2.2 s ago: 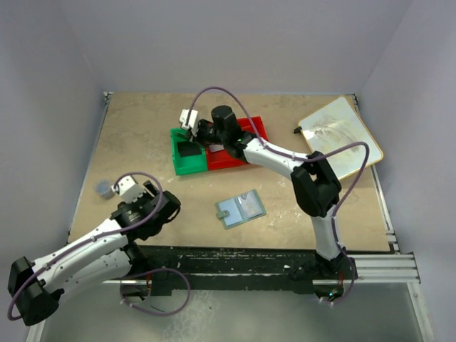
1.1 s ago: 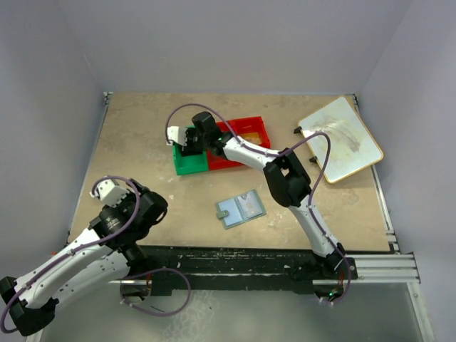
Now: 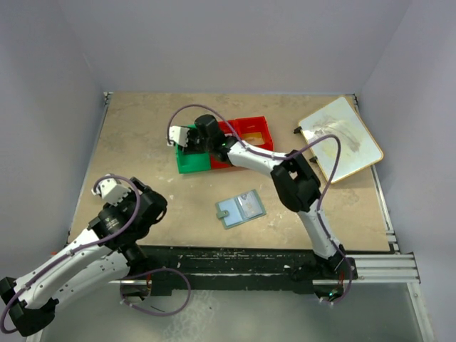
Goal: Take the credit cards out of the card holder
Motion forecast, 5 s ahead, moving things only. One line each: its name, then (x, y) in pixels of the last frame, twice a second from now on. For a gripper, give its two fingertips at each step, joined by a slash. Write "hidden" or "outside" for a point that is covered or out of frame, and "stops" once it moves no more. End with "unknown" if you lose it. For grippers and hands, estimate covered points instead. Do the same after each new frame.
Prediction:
teal card holder: (241, 209) (241, 209) (241, 209) (243, 210) (247, 215) (247, 218) (247, 218) (245, 219) (242, 219) (240, 219) (237, 220)
silver credit card: (249, 205) (249, 205) (249, 205) (249, 204) hidden hidden (236, 215) (234, 216) (232, 216) stops
left gripper: (123, 190)/(135, 179) (172, 196)/(182, 190) (219, 206)/(226, 203) (231, 218)/(239, 214) (242, 233)/(249, 227) (236, 229)/(243, 222) (223, 218)/(228, 212) (226, 219)/(232, 214) (226, 219)/(232, 215) (223, 218)/(229, 214) (222, 220)/(228, 216)
right gripper: (185, 152)/(185, 145) (219, 181)/(223, 170) (249, 212)/(256, 197) (250, 205)/(254, 191) (249, 191)/(247, 179) (245, 195)/(245, 184) (246, 208)/(252, 202) (242, 212)/(246, 208) (241, 214)/(244, 210) (239, 214)/(241, 211) (236, 216)/(238, 213)

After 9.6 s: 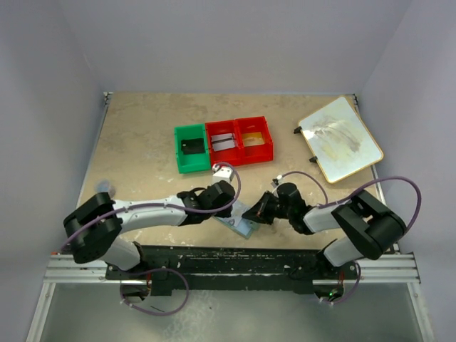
silver credit card: (236, 214) (237, 214) (237, 214) (239, 211) (248, 199) (252, 183) (247, 157) (233, 141) (217, 145) (217, 145) hidden
left gripper: (223, 217)/(229, 213) (224, 220)/(229, 216) (222, 220)/(228, 216) (221, 220)/(227, 215) (218, 216)/(225, 213) (203, 204)/(213, 200) (175, 187)/(188, 182) (156, 184)/(169, 177) (148, 185)/(162, 177) (144, 185)/(158, 177) (142, 185)/(156, 177)
right gripper: (242, 217)/(243, 214) (241, 216)/(242, 214) (239, 214)/(240, 212) (240, 209)/(241, 207) (250, 199)/(251, 196) (253, 183)/(255, 181) (248, 160)/(250, 157) (235, 146)/(236, 143) (215, 147)/(217, 144) stops

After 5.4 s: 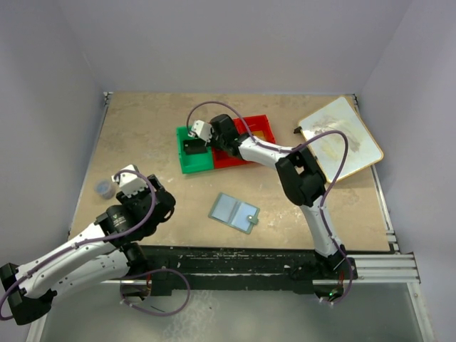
green and red three-compartment bin: (226, 144) (224, 144) (224, 144) (224, 144) (223, 143) (220, 140) stops
silver credit card: hidden (220, 144) (222, 142) (222, 142) (221, 140) (218, 137) (216, 136) stops
left gripper: (141, 185)/(155, 177) (145, 185)/(158, 176) (145, 184)/(159, 176) (147, 184)/(161, 176) (148, 184)/(162, 176) (149, 184)/(163, 176) (152, 180)/(165, 173) (156, 174)/(169, 167) (159, 170)/(172, 164) (156, 172)/(169, 166) (147, 174)/(160, 166)
right gripper: (214, 148)/(216, 145) (217, 142)/(220, 140) (227, 144)/(230, 142) (224, 147)/(228, 146) (222, 146)/(226, 145) (219, 143)/(223, 141) (216, 142)/(220, 140) (215, 143)/(219, 141) (214, 143)/(218, 142) (214, 140)/(219, 139) (211, 135)/(217, 134)

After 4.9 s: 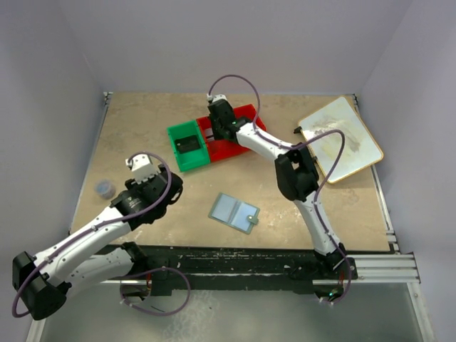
black credit card: (187, 145) (187, 145) (187, 143) (187, 140) (187, 148) hidden (187, 154) stops
left gripper: (151, 173)/(164, 166) (135, 177)/(150, 167) (134, 177)/(148, 168) (134, 177)/(148, 168) (135, 177)/(150, 167) (135, 177)/(150, 167) (135, 177)/(150, 167) (142, 174)/(157, 166) (150, 171)/(166, 165) (159, 168)/(175, 163) (152, 166)/(168, 160)
right gripper: (214, 138)/(219, 136) (201, 131)/(208, 129) (184, 148)/(192, 146) (181, 148)/(189, 146) (182, 154)/(190, 151) (182, 162)/(190, 158) (182, 159)/(190, 155) (199, 170)/(209, 170) (221, 184)/(232, 190) (242, 198)/(256, 209) (241, 206)/(256, 216)

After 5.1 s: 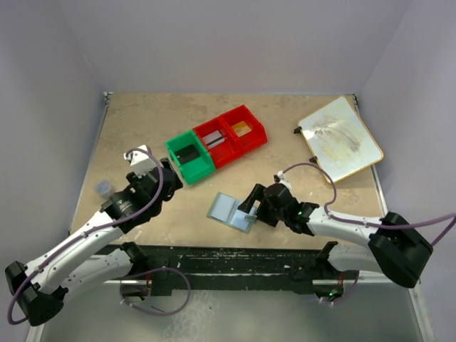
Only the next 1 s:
left gripper: (150, 165)/(166, 159) (121, 167)/(148, 150) (93, 169)/(131, 141)
right gripper: (240, 208)/(255, 218) (250, 189)/(266, 196) (263, 168)/(281, 172)

